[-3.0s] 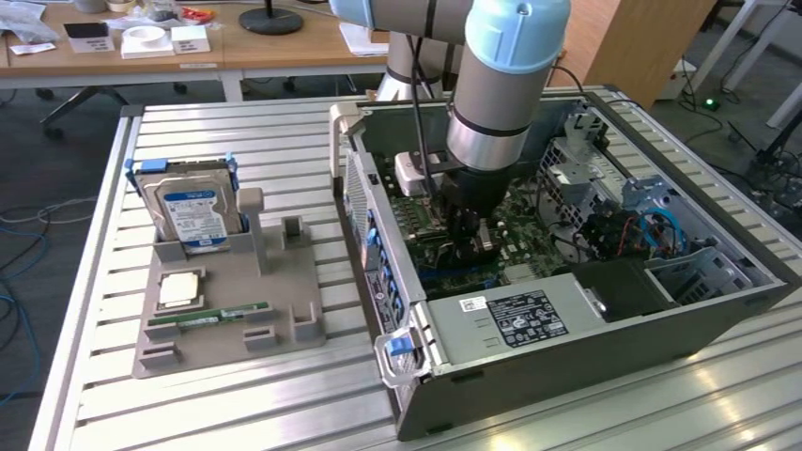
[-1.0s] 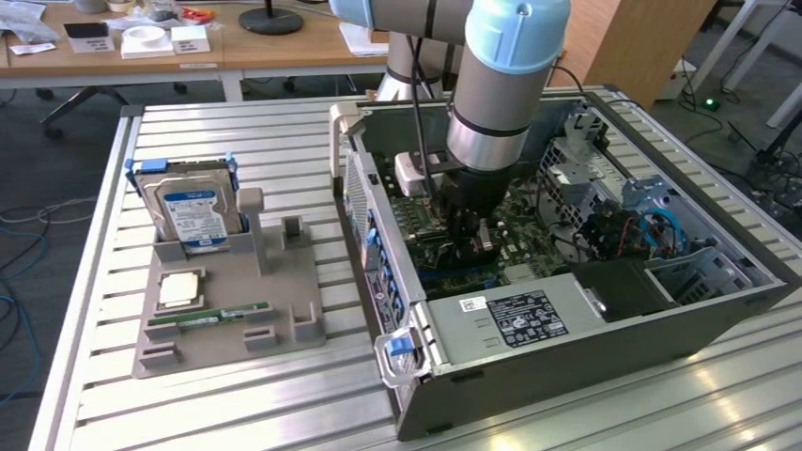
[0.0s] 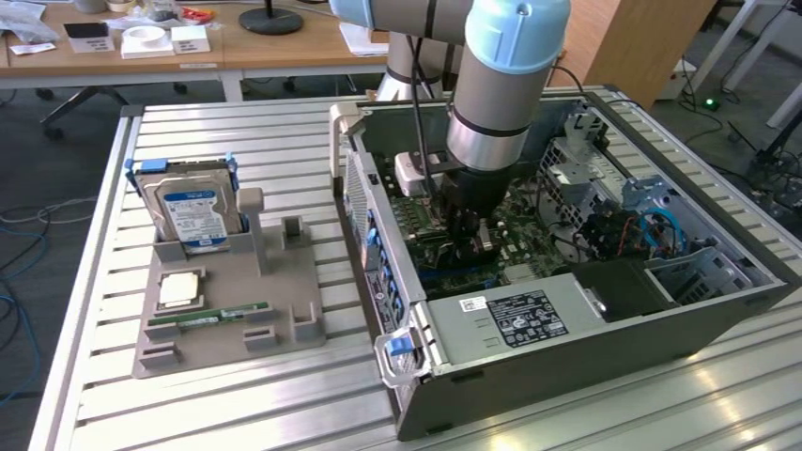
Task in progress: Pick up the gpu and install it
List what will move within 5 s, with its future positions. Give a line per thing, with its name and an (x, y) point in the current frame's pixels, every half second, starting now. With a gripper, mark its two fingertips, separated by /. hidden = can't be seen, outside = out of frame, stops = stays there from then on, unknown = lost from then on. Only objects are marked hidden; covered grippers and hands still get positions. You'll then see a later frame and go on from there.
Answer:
gripper: (450, 253)/(454, 263) (450, 253)/(454, 263) (448, 248)/(456, 267) (447, 245)/(458, 269) (448, 243)/(458, 267) (449, 236)/(460, 261) (451, 229)/(463, 254) (454, 220)/(465, 245) (457, 211)/(469, 235) (459, 202)/(471, 227) (461, 196)/(473, 221)

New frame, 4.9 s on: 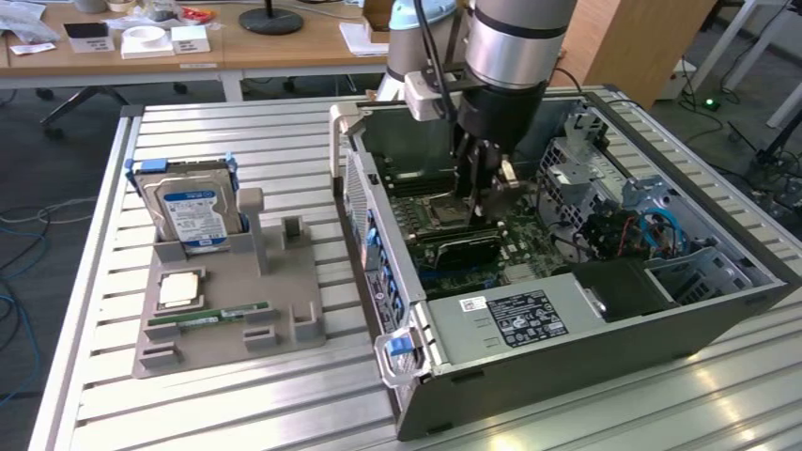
gripper: (461, 197)/(473, 222) (461, 195)/(474, 220) (461, 195)/(474, 220) (462, 195)/(474, 220) (462, 193)/(475, 218) (462, 192)/(475, 217) (462, 192)/(475, 217) (462, 192)/(475, 217) (465, 199)/(472, 212) (468, 204)/(469, 206) (468, 205)/(468, 205)

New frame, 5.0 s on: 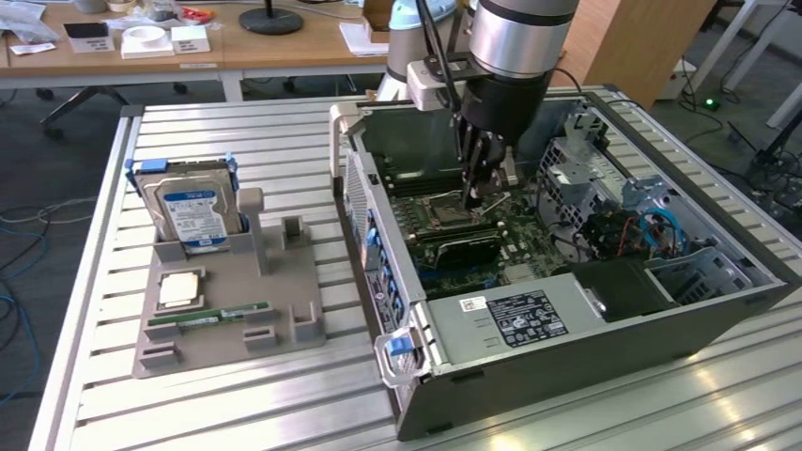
gripper: (468, 205)/(468, 205) (468, 205)/(468, 206) (467, 210)/(467, 211) (465, 215)/(465, 215) stops

